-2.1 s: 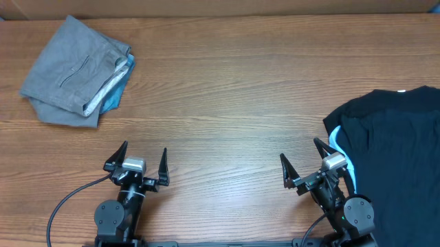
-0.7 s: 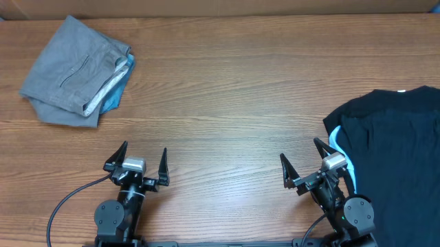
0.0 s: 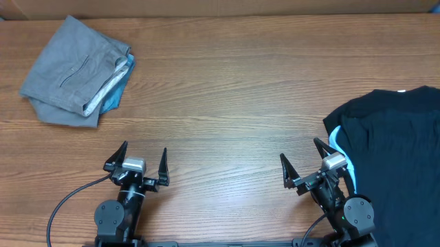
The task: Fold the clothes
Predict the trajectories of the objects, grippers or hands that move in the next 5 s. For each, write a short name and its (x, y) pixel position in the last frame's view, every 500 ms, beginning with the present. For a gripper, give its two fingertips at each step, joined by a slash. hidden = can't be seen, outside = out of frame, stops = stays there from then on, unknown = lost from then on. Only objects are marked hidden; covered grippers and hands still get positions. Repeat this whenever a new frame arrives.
black t-shirt: (402, 180) (402, 180) (402, 180) (402, 180) (402, 180) (402, 180) (402, 180) (402, 180) (402, 180) (407, 175) (414, 168)
robot's left gripper: (126, 143)/(163, 148) (127, 142)/(164, 148) (136, 137)/(172, 149) (127, 125)/(166, 135) (137, 117)/(172, 119) (146, 117)/(179, 120) (141, 116)/(175, 118) (135, 118)/(170, 118) (134, 118)/(170, 118) stops
robot's right gripper: (282, 155)/(314, 140) (282, 154)/(315, 139) (274, 163)/(303, 142) (273, 140)/(304, 124) (261, 105)/(295, 98) (336, 80)/(367, 101) (385, 95)/(398, 116) (368, 120)/(379, 135) (368, 122)/(377, 134) (372, 134)/(372, 135) (399, 107)/(399, 107)

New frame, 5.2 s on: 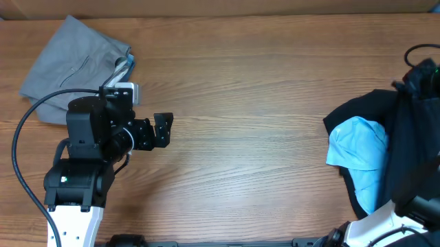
black t-shirt: (417, 165) (350, 145) (341, 143) (342, 143) (342, 143) (342, 143) (342, 143) (297, 138) (251, 133) (224, 130) (224, 130)
robot's left gripper: (134, 114)/(169, 114) (120, 117)/(158, 112) (92, 101)/(137, 93) (197, 94)/(230, 102) (243, 93)/(269, 107) (242, 109)/(266, 117) (252, 116)/(253, 117) (243, 104)/(243, 104) (151, 67)/(165, 67) (140, 66)/(167, 68) (212, 72)/(219, 75)
robot's right gripper: (404, 87)/(405, 88) (287, 65)/(291, 66) (235, 81)/(264, 82) (340, 39)/(372, 59) (346, 63)/(378, 86) (345, 66)/(378, 88) (345, 66)/(378, 89) (346, 66)/(380, 89) (350, 61)/(387, 86) (339, 63)/(375, 87) (337, 63)/(373, 86)

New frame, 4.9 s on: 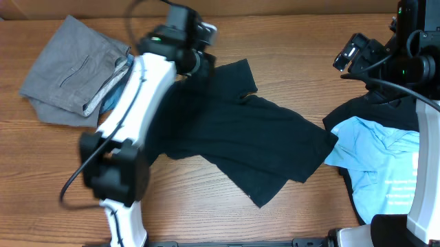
black t-shirt: (224, 130) (224, 130) (217, 123) (211, 117) (209, 116) (208, 116) (214, 113) (234, 104) stops
robot's left gripper: (200, 67)/(214, 71) (224, 82)/(226, 83) (210, 70)/(210, 70) (156, 44)/(157, 44) (149, 6)/(160, 5) (118, 8)/(136, 10) (99, 9)/(123, 12) (102, 14)/(128, 17) (67, 32)/(107, 35) (95, 99)/(132, 99) (115, 109)/(149, 108)
robot's right gripper: (337, 62)/(373, 86) (337, 63)/(373, 87) (337, 66)/(373, 89) (323, 80)/(357, 101) (308, 90)/(330, 102) (294, 98)/(312, 108) (301, 98)/(302, 98) (331, 62)/(336, 66) (329, 58)/(344, 68) (324, 91)/(343, 104) (300, 162)/(316, 176)

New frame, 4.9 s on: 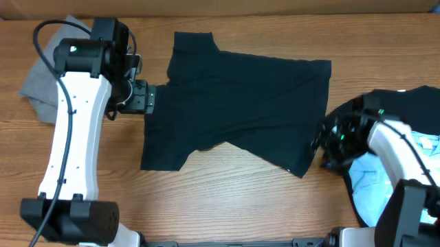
black t-shirt: (236, 104) (236, 104) (237, 106) (238, 107) (238, 108) (238, 108) (234, 111) (232, 115) (231, 119) (231, 122) (225, 130)
robot's left gripper: (116, 109)/(150, 109) (96, 111)/(131, 104) (93, 111)/(130, 104) (99, 119)/(136, 111) (128, 151)/(156, 142) (145, 160)/(151, 158) (144, 171)/(144, 171) (135, 172)/(135, 172) (132, 165)/(132, 165) (130, 164)/(130, 164) (108, 175)/(108, 175)
robot's right gripper: (303, 154)/(319, 168) (295, 163)/(306, 175) (309, 179)/(309, 179) (321, 166)/(336, 177) (319, 158)/(338, 173) (319, 155)/(338, 170) (313, 167)/(331, 181) (300, 187)/(313, 201) (302, 181)/(309, 189) (310, 198)/(310, 198) (310, 207)/(310, 208)

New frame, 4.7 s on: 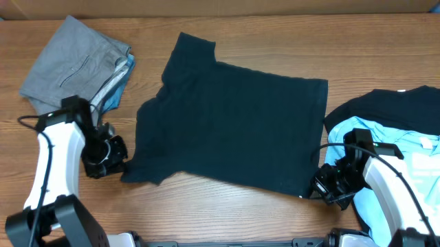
black t-shirt: (230, 123) (223, 135) (225, 128) stops
robot's left gripper: (126, 169)/(126, 169) (108, 167)/(108, 167) (122, 131)/(122, 131) (139, 124)/(139, 124) (139, 125)/(139, 125) (139, 125)/(139, 125) (139, 125)/(139, 125) (139, 116)/(139, 116) (138, 113)/(142, 112) (147, 125)/(157, 123) (163, 140)/(168, 139)
robot's right gripper: (311, 198)/(311, 198) (309, 198)/(309, 198) (306, 182)/(309, 185) (303, 175)/(308, 181) (299, 185)/(305, 192) (299, 188)/(299, 188) (300, 180)/(300, 180) (309, 171)/(309, 171) stops

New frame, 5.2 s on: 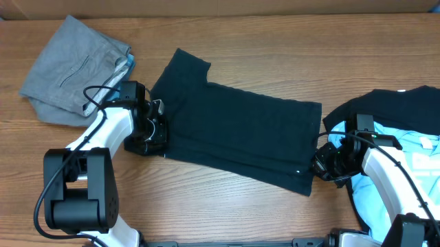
robot's left gripper: (166, 141)/(166, 141) (168, 118)/(168, 118) (168, 114)/(168, 114) (162, 114)/(174, 112) (157, 134)/(168, 132) (156, 138)/(156, 138) (170, 105)/(170, 105) (166, 118)/(166, 118) (155, 116)/(155, 116) (162, 84)/(169, 83) (164, 110)/(174, 109)
robot's right gripper: (312, 171)/(312, 171) (312, 168)/(313, 170) (307, 160)/(318, 173) stops

